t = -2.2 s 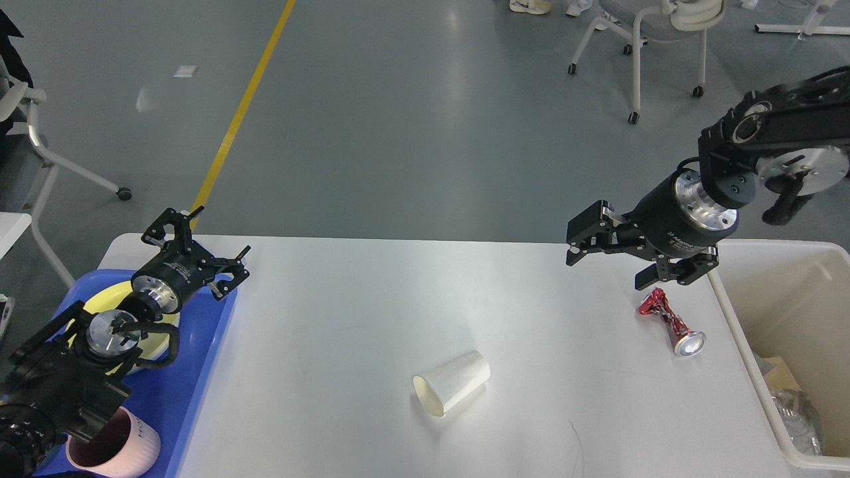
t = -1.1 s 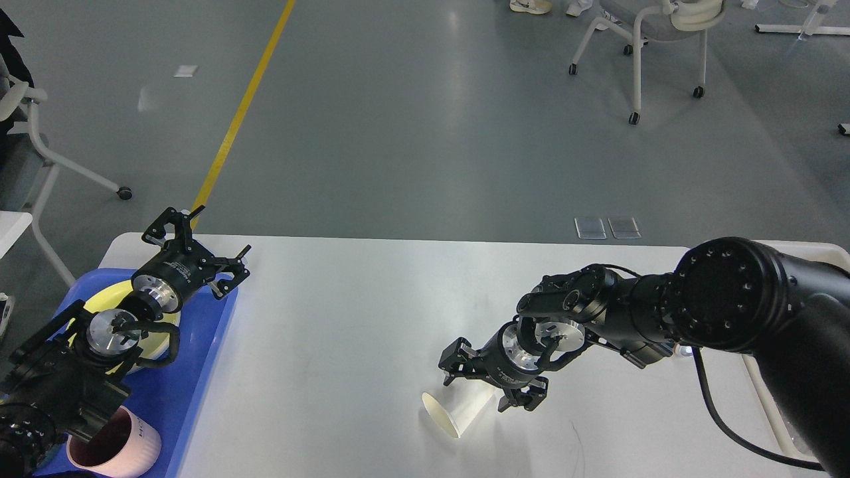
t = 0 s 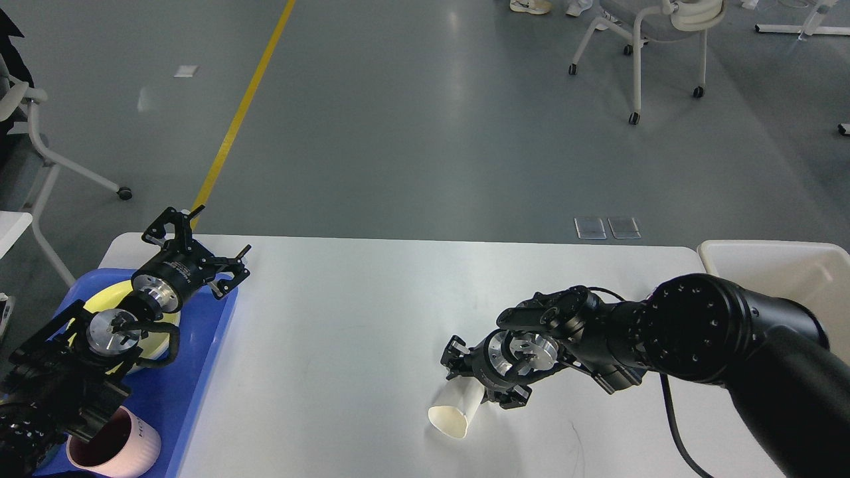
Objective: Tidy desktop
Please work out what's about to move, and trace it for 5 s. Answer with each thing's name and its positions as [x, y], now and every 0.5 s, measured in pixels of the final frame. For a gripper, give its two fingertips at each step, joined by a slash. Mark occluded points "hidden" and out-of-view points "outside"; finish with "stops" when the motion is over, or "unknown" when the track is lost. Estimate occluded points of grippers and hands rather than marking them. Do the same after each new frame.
white paper cup: [458, 405] [503, 345] [567, 270] [647, 263] [751, 330] [813, 370] hidden hidden hidden hidden hidden
robot's right gripper: [463, 387]/[463, 387] [459, 362]/[459, 362] [520, 239]/[520, 239] [744, 230]/[744, 230] outside [838, 334]/outside [794, 267]/[829, 314] [596, 148]/[641, 181] [532, 263]/[589, 275] [628, 277]/[680, 291] [646, 311]/[696, 322]

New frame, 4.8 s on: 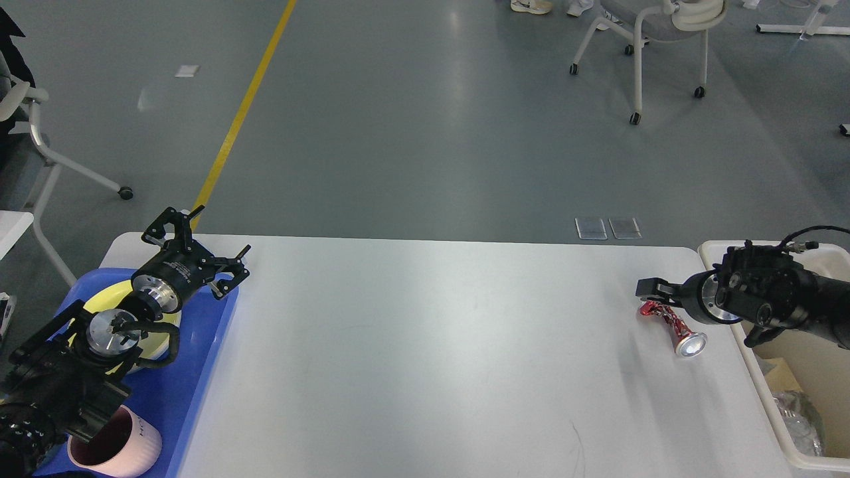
crushed red can: [672, 323] [672, 326] [675, 328] [680, 328] [707, 313] [708, 224] [625, 169] [795, 232] [794, 300] hidden hidden
robot's right gripper: [644, 296]/[695, 309] [657, 325]/[708, 337] [662, 339]/[698, 348] [687, 344]/[687, 344] [702, 328]/[702, 328] [680, 238]/[680, 238] [595, 216]/[595, 216] [799, 276]/[799, 276] [776, 298]/[828, 330] [754, 260]/[784, 303] [674, 143]/[639, 185]

